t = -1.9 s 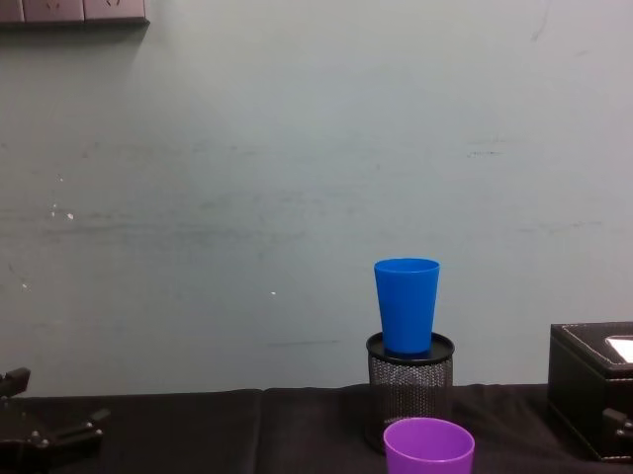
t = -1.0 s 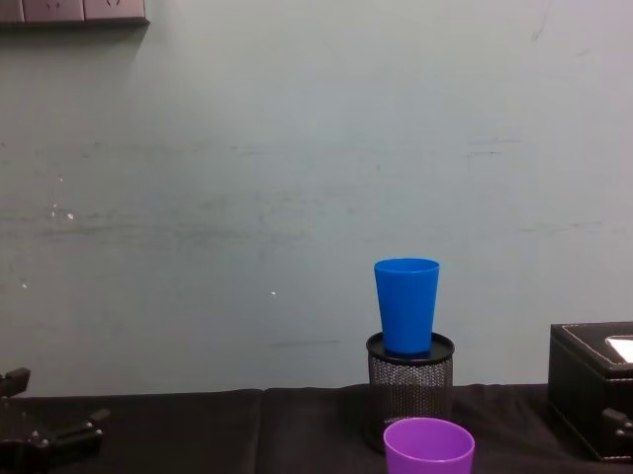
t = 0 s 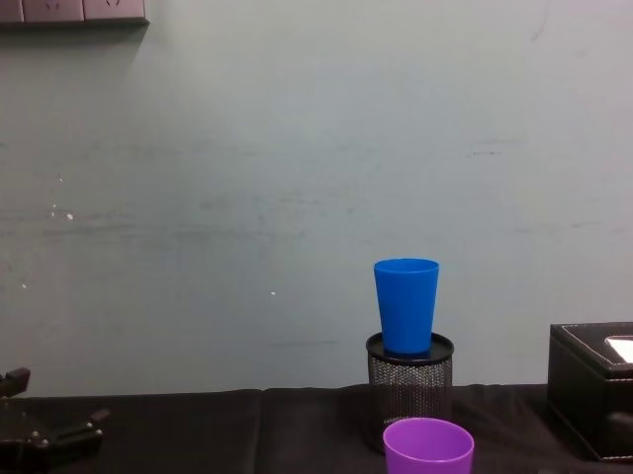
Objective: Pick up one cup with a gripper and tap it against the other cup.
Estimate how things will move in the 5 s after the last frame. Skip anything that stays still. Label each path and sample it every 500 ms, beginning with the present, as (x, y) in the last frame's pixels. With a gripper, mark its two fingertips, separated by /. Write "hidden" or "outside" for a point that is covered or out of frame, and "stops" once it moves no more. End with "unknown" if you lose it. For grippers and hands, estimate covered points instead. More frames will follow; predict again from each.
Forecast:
purple plastic cup: (428, 470) (428, 470) (428, 470) (424, 468) (422, 468) (422, 468) (422, 468) (422, 454) (435, 408) (438, 381) (438, 376)
robot's right gripper: outside/(624, 428) outside/(517, 457) outside/(482, 449) outside/(466, 441) outside/(449, 437) outside/(448, 439) outside/(447, 443) (384, 463)/(435, 436) (399, 405)/(449, 383) (397, 362)/(448, 342) (397, 361)/(448, 342)

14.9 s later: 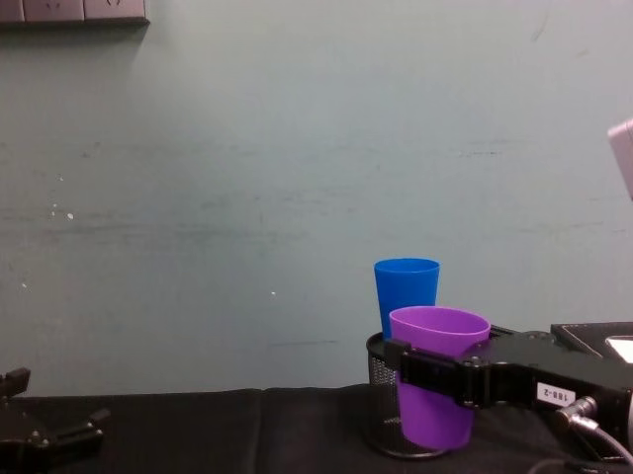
purple plastic cup: (438, 376) (438, 376) (438, 376) (438, 376) (447, 373) (478, 359) (462, 347) (442, 332) (436, 328) stops
robot's right gripper: (397, 361)/(448, 342) (397, 361)/(448, 342) (397, 361)/(448, 342) (397, 361)/(448, 342) (399, 361)/(450, 343) (445, 340)/(496, 329) (426, 328)/(475, 321) (403, 317)/(451, 309) stops

